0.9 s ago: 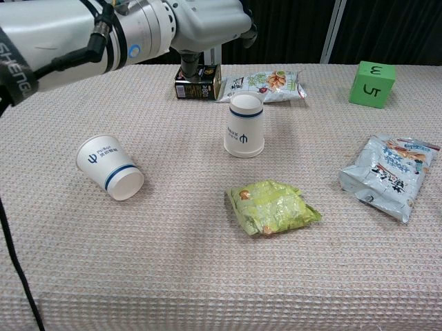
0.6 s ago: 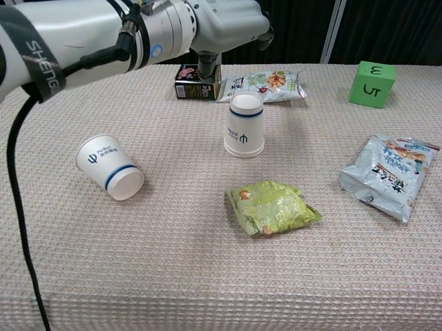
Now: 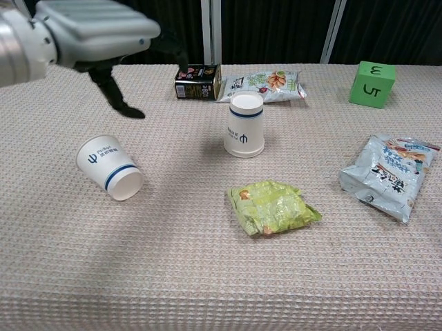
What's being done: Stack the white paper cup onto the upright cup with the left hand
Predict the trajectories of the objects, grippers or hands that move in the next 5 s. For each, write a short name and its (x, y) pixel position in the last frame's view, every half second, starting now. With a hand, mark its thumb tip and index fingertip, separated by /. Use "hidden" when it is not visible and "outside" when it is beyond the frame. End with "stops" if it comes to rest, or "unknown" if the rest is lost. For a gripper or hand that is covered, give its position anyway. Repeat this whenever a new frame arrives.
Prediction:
white paper cup with blue stripe: (109, 167) (109, 167) (124, 158) (144, 122) (191, 69) (252, 49) (255, 67) (250, 88) (245, 109) (242, 120) (242, 120)
left robot hand: (143, 116)/(184, 70) (120, 178)/(165, 134) (110, 188)/(152, 150) (142, 147)/(168, 112) (198, 71)/(206, 49) (261, 30)/(255, 19) (265, 53)/(257, 39) (260, 76)/(253, 60) (222, 85)/(225, 47) (199, 88)/(208, 37) outside

